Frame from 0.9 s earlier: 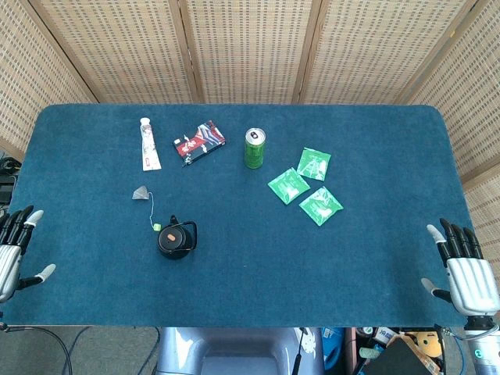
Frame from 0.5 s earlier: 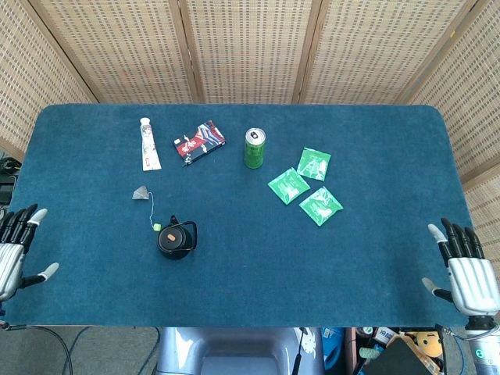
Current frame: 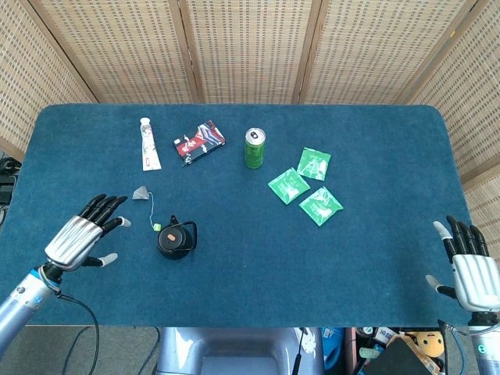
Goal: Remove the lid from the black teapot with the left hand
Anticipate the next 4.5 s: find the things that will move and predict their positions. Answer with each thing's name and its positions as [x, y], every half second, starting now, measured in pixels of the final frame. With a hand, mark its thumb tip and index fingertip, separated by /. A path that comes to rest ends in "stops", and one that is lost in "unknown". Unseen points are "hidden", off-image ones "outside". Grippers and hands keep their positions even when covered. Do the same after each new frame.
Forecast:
black teapot lid with orange knob: [171, 238] [171, 238] [171, 238] [171, 238] [171, 238] [170, 237] [161, 234] [132, 241] [134, 255] [133, 255]
left robot hand: [116, 255]/[129, 224] [137, 246]/[148, 224] [156, 241]/[165, 227] [167, 241]/[174, 232] [169, 241]/[174, 234] [169, 239]/[172, 234] [159, 236]/[163, 230] [131, 244]/[134, 237] [130, 244]/[141, 201] [71, 253]/[62, 202]

